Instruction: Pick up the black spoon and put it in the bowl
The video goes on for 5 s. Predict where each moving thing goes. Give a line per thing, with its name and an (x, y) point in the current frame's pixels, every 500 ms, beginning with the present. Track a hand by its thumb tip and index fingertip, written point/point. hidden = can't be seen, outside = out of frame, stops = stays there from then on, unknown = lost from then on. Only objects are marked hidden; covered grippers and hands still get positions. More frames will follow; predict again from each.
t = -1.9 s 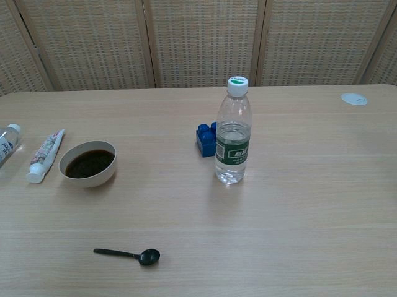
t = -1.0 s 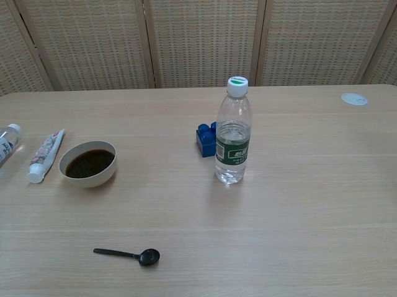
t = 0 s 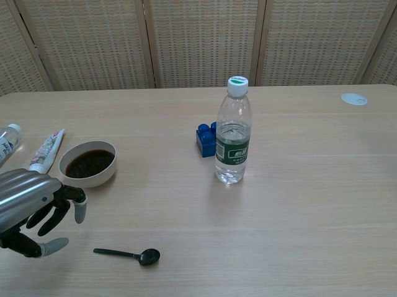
black plastic spoon: (129, 255) (129, 255) (129, 255) (129, 255) (129, 255) (128, 257) (120, 255) (113, 243) (95, 188) (69, 136) (61, 133)
five-fingered robot hand: (67, 241)/(79, 222) (76, 257)/(87, 238) (93, 257)/(104, 239) (99, 261)/(109, 244) (102, 258)/(109, 246) (102, 256)/(107, 249) (95, 252)/(100, 246) (88, 238)/(92, 233) (70, 182)/(71, 178) (45, 126)/(46, 122) (39, 119)/(42, 115)

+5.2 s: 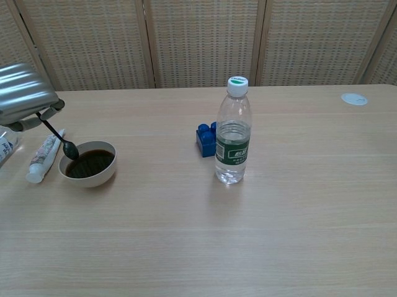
black plastic spoon: (60, 137) (80, 155) (94, 151) (86, 150) (80, 153) (97, 148) (80, 153) (91, 153) (95, 150) (83, 156) (92, 155)
five-fingered robot hand: (39, 121)/(42, 118) (64, 137)/(67, 133) (78, 135)/(82, 131) (69, 134)/(73, 131) (64, 137)/(67, 134) (82, 134)/(86, 130) (64, 139)/(68, 135) (77, 140)/(81, 136) (81, 136)/(84, 133) (69, 142)/(73, 139) (81, 142)/(84, 139)

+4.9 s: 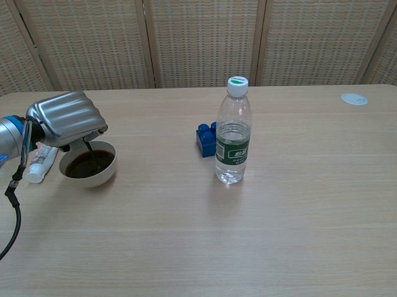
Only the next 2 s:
five-fingered robot hand: (82, 142)/(86, 139) (73, 140)/(77, 137) (64, 147)/(71, 137) (58, 143)/(77, 123) (22, 121)/(48, 95)

